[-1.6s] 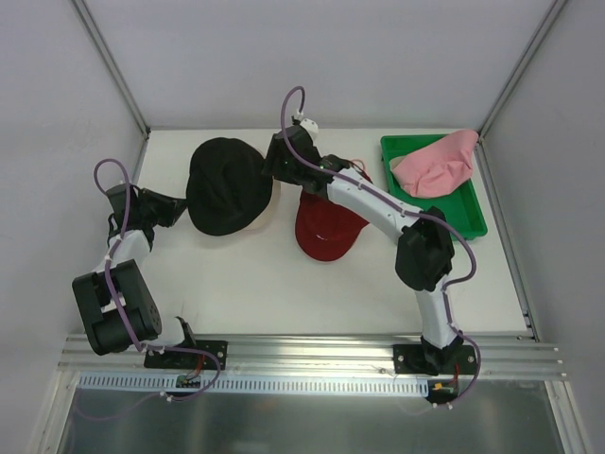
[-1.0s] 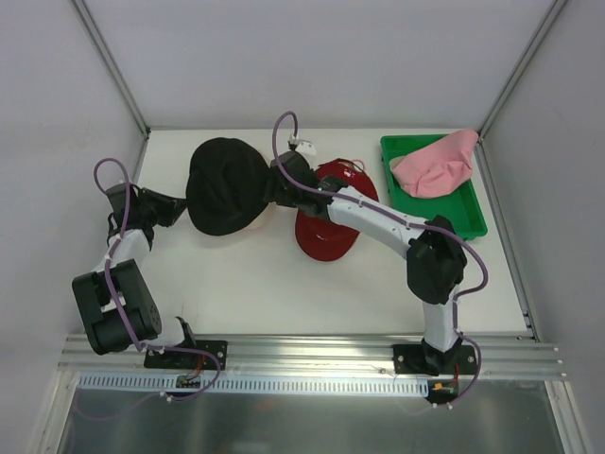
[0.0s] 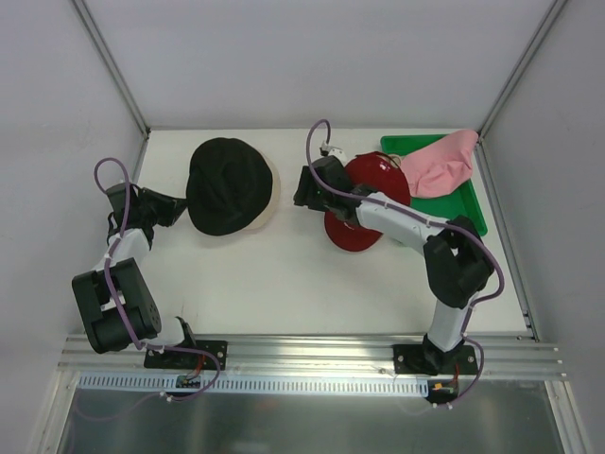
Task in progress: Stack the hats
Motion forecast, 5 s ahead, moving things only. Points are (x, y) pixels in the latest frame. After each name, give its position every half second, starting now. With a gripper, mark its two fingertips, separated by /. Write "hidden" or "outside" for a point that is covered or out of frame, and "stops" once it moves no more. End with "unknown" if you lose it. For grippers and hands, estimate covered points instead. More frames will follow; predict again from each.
robot's right gripper: (295, 198)/(313, 201) (265, 157)/(283, 161) (260, 160)/(275, 166) (257, 161)/(271, 168) (259, 163)/(271, 172) (258, 162)/(269, 171) (258, 163)/(268, 171) (257, 166)/(267, 174) (259, 170)/(264, 175) (263, 173)/(263, 173) (267, 173)/(267, 173)

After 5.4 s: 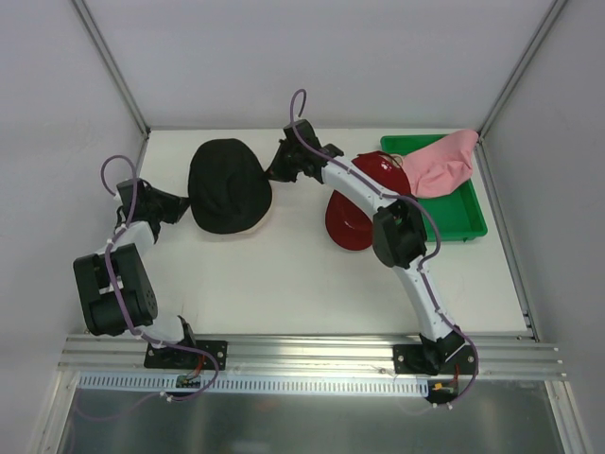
black bucket hat: (229, 187) (233, 188) (240, 199) (244, 206) stops
robot's left gripper: (190, 200)/(190, 200) (201, 202)/(202, 202) (212, 216)/(213, 216) (212, 228)/(212, 228) (205, 225)/(205, 225) (193, 254)/(204, 237) (181, 239)/(196, 218) (172, 212)/(193, 191) (183, 198)/(205, 180) (191, 198)/(213, 182) (196, 199)/(217, 184)
robot's right gripper: (267, 178)/(267, 178) (268, 182)/(268, 182) (275, 190)/(275, 190) (277, 195)/(277, 195) (278, 192)/(278, 192) (286, 195)/(290, 195) (293, 177)/(309, 178) (343, 128)/(364, 133) (447, 147)/(468, 165) (439, 177)/(452, 190) (439, 185)/(451, 197)

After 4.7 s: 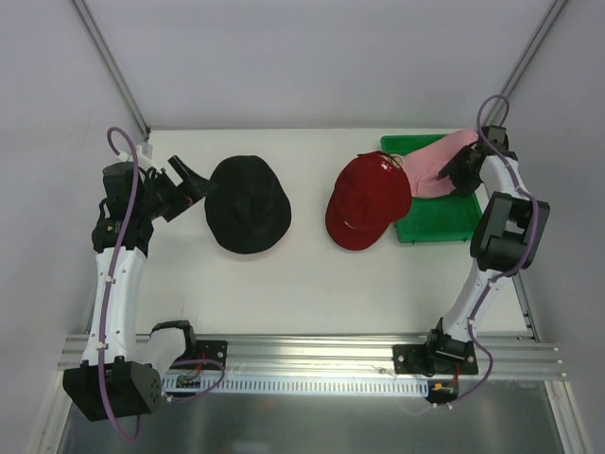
pink bucket hat: (437, 166) (437, 166) (436, 164) (439, 156) (465, 129) (409, 107) (335, 121) (287, 138) (264, 158) (254, 173) (245, 182)
robot's left gripper: (193, 199)/(214, 183) (197, 200)/(218, 184) (198, 200)/(220, 185) (200, 196)/(221, 182) (204, 189)/(223, 177) (212, 165)/(228, 150) (233, 151)/(233, 133) (239, 157)/(236, 139) (230, 168)/(232, 163) (223, 193)/(225, 192) (216, 195)/(217, 194)
robot's right gripper: (439, 180)/(452, 192) (437, 186)/(449, 198) (440, 189)/(441, 191) (454, 168)/(454, 168) (487, 96)/(487, 96) (433, 64)/(433, 64) (346, 68)/(346, 68) (291, 93)/(291, 93) (270, 112)/(270, 112) (256, 147)/(256, 147) (257, 145)/(257, 145)

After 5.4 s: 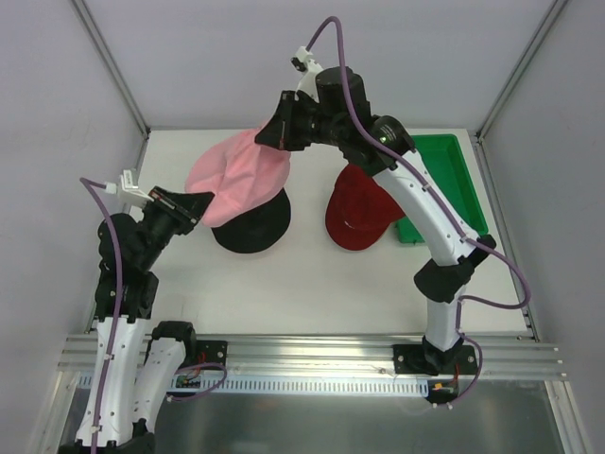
pink bucket hat: (238, 178) (239, 192) (242, 192) (242, 193) (242, 194) (242, 195) (239, 196) (241, 197) stops
robot's left gripper: (210, 193)/(211, 192) (208, 208)/(211, 204) (203, 226)/(216, 213) (196, 223)/(210, 210) (183, 220)/(193, 205) (195, 207)/(200, 195) (195, 200)/(196, 199) (196, 207)/(196, 206) (197, 212)/(197, 211) stops
robot's right gripper: (258, 138)/(258, 138) (248, 150)/(248, 150) (248, 158)/(248, 158) (248, 165)/(248, 165) (248, 165)/(248, 165) (246, 167)/(246, 167) (248, 172)/(249, 171) (255, 168)/(271, 167) (277, 165)/(292, 169) (274, 189)/(292, 196) (275, 194)/(291, 205)

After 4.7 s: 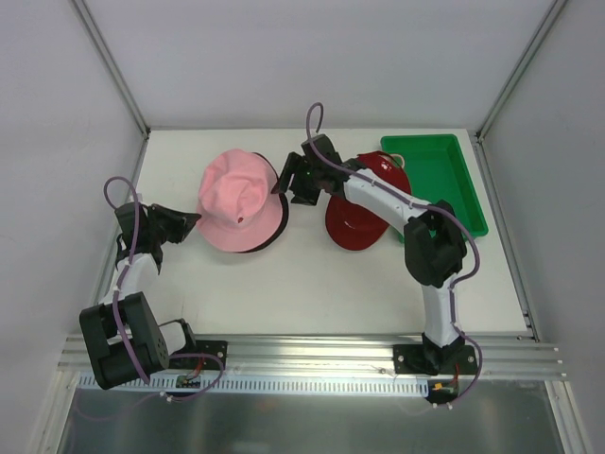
robot's left gripper: (198, 215)/(198, 214) (198, 216)/(198, 215) (198, 216)/(198, 216) (198, 217)/(198, 216) (197, 218)/(198, 217) (197, 218)/(197, 218) (194, 218)/(194, 218) (194, 221)/(194, 220) (198, 224)/(198, 224) (198, 227)/(198, 226) (194, 250)/(199, 239)
robot's right gripper: (273, 192)/(291, 201) (280, 193)/(294, 204) (272, 187)/(286, 198) (272, 189)/(286, 201) (267, 187)/(279, 200) (276, 195)/(278, 198) (279, 195)/(279, 195) (276, 194)/(276, 194) (277, 193)/(277, 193) (275, 193)/(275, 193) (281, 199)/(281, 199)

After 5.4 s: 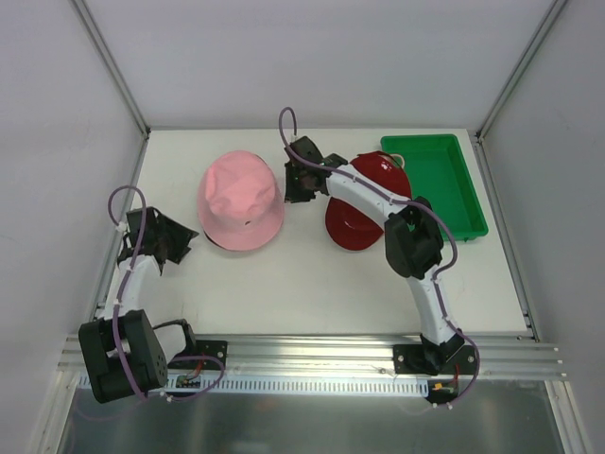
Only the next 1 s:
robot's left gripper: (189, 246)/(196, 233) (177, 231)/(190, 215) (191, 226)/(209, 216)
robot's right gripper: (287, 200)/(292, 201) (287, 184)/(306, 184) (316, 169)/(351, 169)

